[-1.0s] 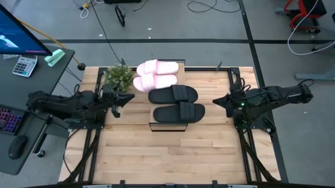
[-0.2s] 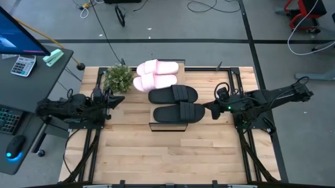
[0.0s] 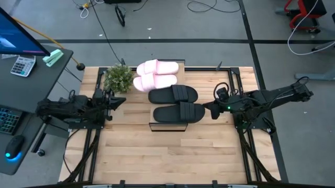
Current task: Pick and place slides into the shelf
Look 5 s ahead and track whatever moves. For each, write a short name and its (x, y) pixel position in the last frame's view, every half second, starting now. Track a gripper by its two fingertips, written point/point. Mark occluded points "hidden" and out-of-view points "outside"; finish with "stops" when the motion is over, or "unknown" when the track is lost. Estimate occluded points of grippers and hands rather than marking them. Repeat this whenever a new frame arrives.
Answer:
robot's left gripper: (126, 99)/(126, 99) (129, 102)/(129, 102) (131, 105)/(131, 105) (132, 110)/(132, 110) stops
robot's right gripper: (203, 105)/(203, 105) (203, 102)/(203, 102) (203, 102)/(203, 102) (203, 103)/(203, 103) (205, 109)/(205, 109) (211, 109)/(211, 109) (210, 113)/(210, 113) stops

